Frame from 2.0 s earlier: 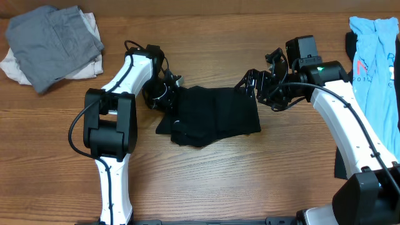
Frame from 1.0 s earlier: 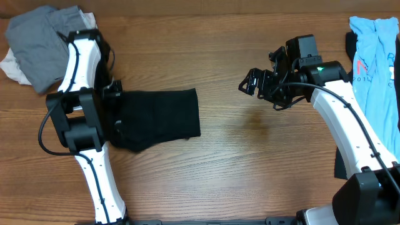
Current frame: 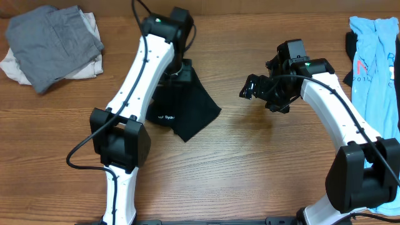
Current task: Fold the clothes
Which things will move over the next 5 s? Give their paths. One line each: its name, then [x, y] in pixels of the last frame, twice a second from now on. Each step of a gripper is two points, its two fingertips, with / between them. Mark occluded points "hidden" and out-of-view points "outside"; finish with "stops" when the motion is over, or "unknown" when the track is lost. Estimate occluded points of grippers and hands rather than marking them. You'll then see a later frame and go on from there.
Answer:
black garment: [182, 105] [187, 109] [192, 113] [198, 116] [196, 115] [195, 114] [195, 114] [195, 114] [196, 116] [199, 120] [199, 121]
robot's left gripper: [175, 85]/[176, 85] [185, 98]/[186, 98] [196, 113]/[205, 115] [195, 113]/[203, 115] [178, 112]/[197, 114] [172, 126]/[195, 129] [176, 127]/[192, 128] [183, 129]/[183, 129] [181, 134]/[181, 134] [175, 135]/[178, 135] [164, 133]/[180, 137]
robot's right gripper: [241, 97]/[266, 106] [240, 96]/[265, 105] [240, 94]/[265, 103] [238, 89]/[262, 98] [234, 85]/[256, 95] [226, 86]/[245, 96] [210, 104]/[225, 111] [219, 106]/[219, 106] [229, 111]/[229, 111] [230, 125]/[230, 125] [223, 134]/[242, 138]

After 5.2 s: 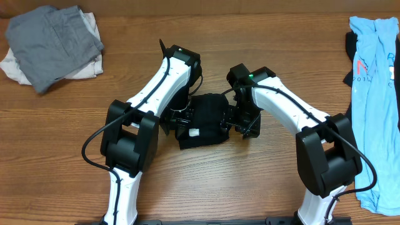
black garment: [199, 121] [202, 120] [201, 120] [202, 120] [200, 121] [192, 125] [187, 127] [182, 128] [177, 129] stops
robot's left gripper: [168, 135]/[178, 137] [159, 127]/[182, 131] [173, 117]/[190, 120] [198, 102]/[198, 102] [190, 129]/[191, 129] [167, 129]/[168, 129] [159, 108]/[163, 108] [148, 106]/[154, 106] [148, 106]/[153, 106] [113, 106]/[119, 103] [106, 107]/[112, 104]
robot's right gripper: [224, 134]/[244, 139] [240, 126]/[263, 133] [226, 131]/[250, 136] [244, 115]/[255, 120] [247, 107]/[253, 109] [242, 102]/[247, 104] [205, 112]/[208, 113] [177, 134]/[178, 135] [170, 132]/[174, 134] [163, 115]/[163, 115] [157, 130]/[158, 130]

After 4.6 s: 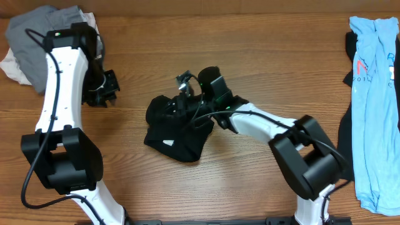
black garment: [177, 129] [176, 129] [177, 128] [177, 128] [177, 128] [179, 127] [177, 106] [161, 92] [157, 90] stops
robot's left gripper: [108, 107]/[114, 104] [107, 107]/[113, 104] [108, 116]/[128, 109] [139, 141]/[156, 134] [145, 144]/[169, 134] [158, 134]/[159, 133] [156, 111]/[157, 110] [122, 98]/[145, 94] [119, 89]/[144, 87] [124, 89]/[148, 89] [138, 89]/[152, 89]
robot's right gripper: [159, 114]/[159, 114] [157, 130]/[157, 130] [172, 77]/[188, 86] [246, 54]/[267, 68] [251, 57]/[273, 68] [251, 58]/[274, 69] [251, 62]/[274, 74] stops

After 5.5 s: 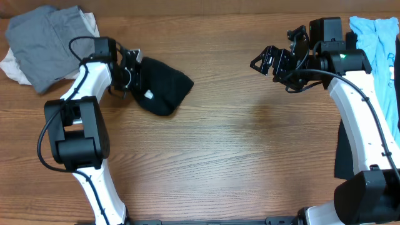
black garment: [161, 86] [147, 66] [129, 46] [102, 29] [70, 30] [59, 39] [57, 48] [55, 50] stops
robot's left gripper: [146, 83]/[148, 83] [135, 52]/[137, 52] [110, 44]/[112, 44] [76, 9]/[79, 9] [46, 22]/[49, 21] [54, 44]/[57, 43] [30, 70]/[55, 57] [8, 43]/[19, 38] [22, 41]/[22, 41] [32, 66]/[32, 66] [13, 29]/[14, 29]
robot's right gripper: [251, 67]/[274, 78] [251, 74]/[275, 86] [253, 82]/[278, 94] [254, 83]/[278, 95] [254, 83]/[279, 95] [254, 84]/[279, 97] stops

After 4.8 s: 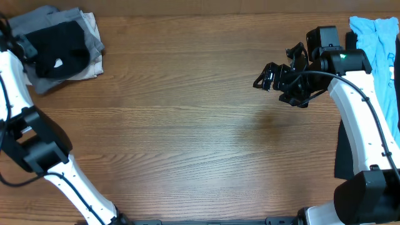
robot's left gripper: [20, 52]/[20, 52] [52, 16]/[52, 15] [72, 50]/[81, 46] [33, 21]/[65, 6] [43, 55]/[81, 39] [79, 144]/[124, 146] [97, 184]/[138, 189] [97, 188]/[135, 187] [109, 213]/[144, 208] stops
robot's right gripper: [254, 87]/[279, 99] [254, 88]/[280, 99] [255, 89]/[281, 100] [251, 85]/[274, 95] [273, 91]/[302, 99] [301, 136]/[334, 138] [302, 120]/[334, 131] [302, 104]/[332, 119] [294, 91]/[322, 103] [286, 95]/[315, 105] [289, 98]/[322, 101]

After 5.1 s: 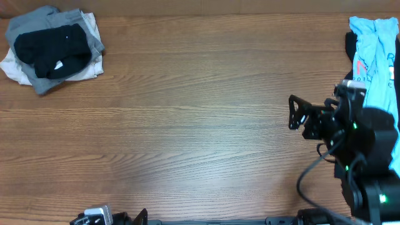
robot's left gripper: [109, 214]/[144, 209] [109, 214]/[144, 209] [109, 214]/[144, 209] [109, 214]/[144, 209] [109, 214]/[144, 209] [109, 214]/[144, 209] [110, 216]/[145, 211] [100, 146]/[138, 152] [101, 130]/[137, 132] [102, 125]/[138, 127] [107, 130]/[141, 130]
robot's right gripper: [290, 101]/[325, 102] [287, 123]/[322, 118] [278, 128]/[312, 120] [284, 128]/[320, 121] [281, 131]/[316, 123] stops

